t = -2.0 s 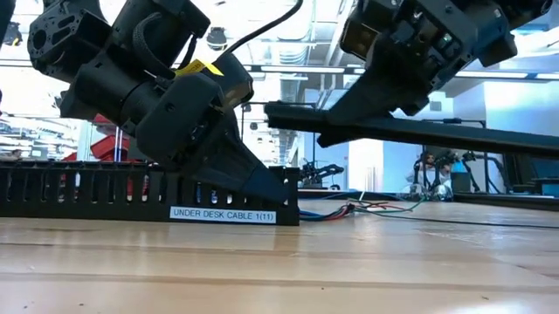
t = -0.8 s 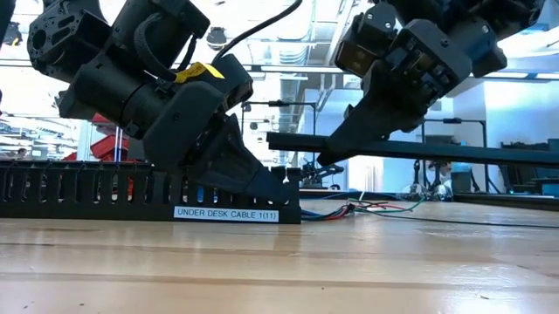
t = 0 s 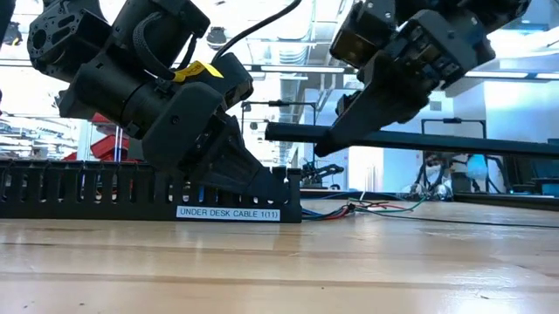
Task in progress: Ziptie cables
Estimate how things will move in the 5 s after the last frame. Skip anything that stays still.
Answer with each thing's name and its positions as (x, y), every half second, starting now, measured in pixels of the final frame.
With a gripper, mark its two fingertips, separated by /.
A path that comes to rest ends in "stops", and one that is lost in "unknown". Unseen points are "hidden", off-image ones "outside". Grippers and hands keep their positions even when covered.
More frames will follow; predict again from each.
long black raceway cover: (416, 142) (411, 147) (406, 163) (406, 176) (405, 181) (404, 183) stops
right gripper: (317, 154)/(318, 142) (305, 153)/(307, 142) (298, 165)/(299, 154) (303, 177)/(303, 165) (306, 187)/(305, 175) (304, 190)/(303, 178) (300, 191)/(300, 179) (294, 198)/(295, 184) (296, 195)/(295, 182) (298, 193)/(296, 181) (301, 199)/(298, 185)

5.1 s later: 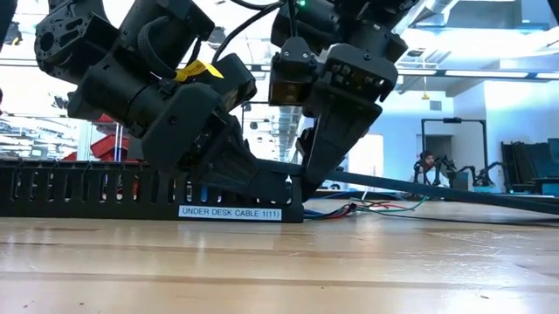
black slotted cable raceway: (150, 191) (151, 191) (151, 191) (151, 191) (151, 191) (151, 191) (151, 191) (150, 191) (144, 191) (138, 190) (132, 191)
long black raceway cover: (402, 186) (402, 186) (402, 186) (402, 186) (402, 186) (402, 186) (402, 180) (401, 176) (396, 174) (391, 173) (378, 172)
bundle of multicoloured cables: (352, 208) (352, 208) (352, 208) (352, 208) (352, 208) (352, 208) (352, 208) (351, 208) (347, 208) (342, 208) (336, 207)
left gripper: (288, 199)/(283, 191) (289, 199)/(284, 191) (289, 199)/(284, 191) (289, 199)/(284, 191) (289, 199)/(284, 191) (289, 199)/(284, 191) (289, 199)/(284, 191) (285, 200)/(281, 191) (265, 204)/(265, 191) (245, 208)/(249, 192) (192, 212)/(209, 191)
right gripper: (302, 200)/(299, 186) (299, 181)/(296, 173) (307, 143)/(303, 140) (268, 95)/(266, 91) (275, 136)/(273, 132) (281, 145)/(278, 141) (274, 155)/(270, 153) (267, 164)/(261, 162) (255, 163)/(250, 161) (243, 162)/(238, 160) (219, 160)/(214, 158)

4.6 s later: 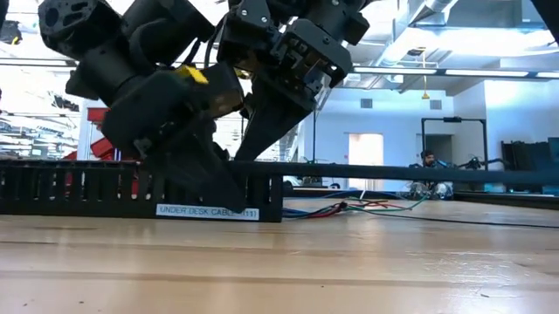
long black raceway cover: (390, 173) (375, 172) (364, 172) (369, 174) (368, 173) (363, 173) (347, 172) (330, 172) (321, 172) (320, 171) (322, 163)
left gripper: (241, 209)/(246, 192) (180, 213)/(200, 190) (138, 214)/(165, 189) (167, 206)/(176, 190) (175, 199)/(181, 188) (163, 205)/(172, 189) (136, 209)/(149, 191) (112, 211)/(128, 192) (114, 211)/(128, 192) (119, 210)/(133, 191) (141, 204)/(152, 186)
right gripper: (241, 161)/(236, 160) (213, 160)/(208, 158) (188, 156)/(183, 154) (188, 146)/(183, 143) (242, 154)/(238, 151) (221, 160)/(216, 157) (200, 160)/(195, 157) (185, 158)/(180, 155) (191, 159)/(187, 157) (190, 161)/(185, 159) (174, 148)/(169, 144)

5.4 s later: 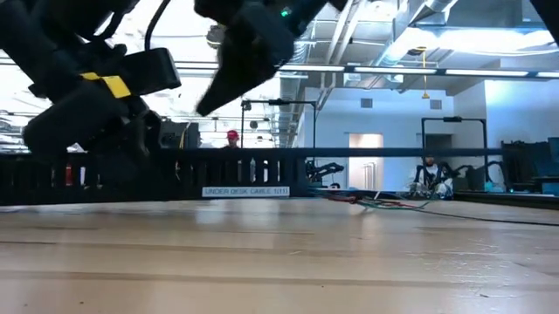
black slotted cable raceway: (154, 176) (154, 184) (152, 189) (148, 189) (147, 188) (148, 188) stops
long black raceway cover: (330, 153) (348, 165) (351, 172) (334, 172) (332, 172) (341, 172) (344, 172) (352, 172) (352, 172) (350, 172) (338, 172)
left gripper: (162, 194)/(171, 178) (152, 199)/(162, 184) (136, 190)/(151, 180) (114, 160)/(134, 162) (98, 148)/(120, 156) (87, 147)/(108, 158) (102, 166)/(127, 166) (118, 171)/(144, 169) (120, 178)/(140, 173) (129, 179)/(142, 175) (135, 191)/(142, 183)
right gripper: (202, 115)/(197, 112) (210, 145)/(205, 143) (209, 163)/(203, 161) (193, 162)/(187, 161) (187, 163)/(181, 161) (188, 163)/(183, 161) (190, 163)/(185, 161) (195, 164)/(190, 162) stops

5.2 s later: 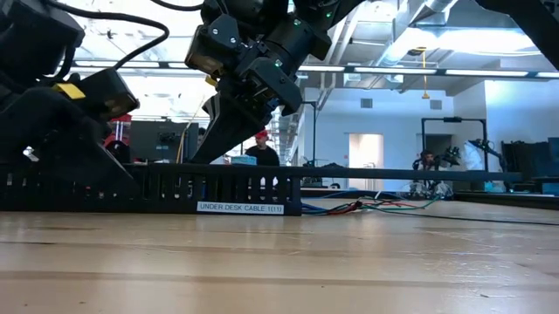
black slotted cable raceway: (152, 188) (152, 188) (152, 188) (155, 188) (155, 188) (159, 183) (169, 182) (188, 187) (205, 190) stops
long black raceway cover: (334, 172) (327, 172) (314, 172) (315, 172) (319, 172) (322, 167) (337, 167) (366, 171) (388, 172) stops
bundle of multicoloured cables: (357, 206) (357, 206) (357, 206) (360, 206) (361, 206) (365, 204) (374, 203) (387, 205) (397, 205) stops
left gripper: (138, 195)/(142, 186) (138, 195)/(142, 186) (138, 195)/(142, 186) (152, 196)/(155, 187) (153, 194)/(156, 186) (159, 190)/(162, 181) (175, 190)/(178, 181) (204, 195)/(206, 186) (237, 196)/(236, 188) stops
right gripper: (197, 164)/(191, 162) (190, 164)/(184, 161) (169, 161)/(163, 159) (192, 100)/(189, 97) (247, 165)/(242, 163) (192, 154)/(187, 151) (195, 154)/(190, 151) (232, 162)/(226, 160) (241, 151)/(235, 149) (261, 157)/(255, 155) (277, 146)/(272, 144)

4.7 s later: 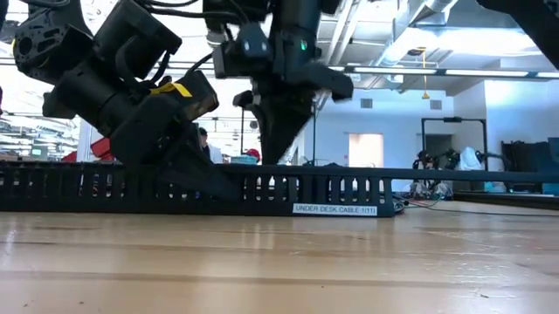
black slotted cable raceway: (204, 189) (206, 190) (207, 190) (207, 190) (207, 190) (204, 190) (193, 189) (179, 190) (176, 190) (182, 190) (185, 190)
long black raceway cover: (387, 173) (388, 173) (389, 173) (389, 173) (389, 173) (386, 173) (376, 172) (360, 171) (349, 172) stops
left gripper: (238, 196)/(237, 188) (237, 197)/(237, 188) (237, 197)/(237, 188) (236, 197)/(236, 188) (235, 197)/(235, 188) (229, 195)/(230, 186) (199, 187)/(206, 181) (146, 177)/(162, 176) (135, 175)/(146, 174) (145, 190)/(149, 182) (153, 199)/(154, 187)
right gripper: (270, 165)/(264, 163) (282, 134)/(277, 131) (294, 102)/(290, 99) (325, 143)/(318, 141) (307, 166)/(300, 164) (271, 165)/(265, 163) (258, 164)/(252, 162) (240, 163)/(233, 161) (237, 162)/(230, 160) (245, 163)/(239, 162) (250, 164)/(244, 162)

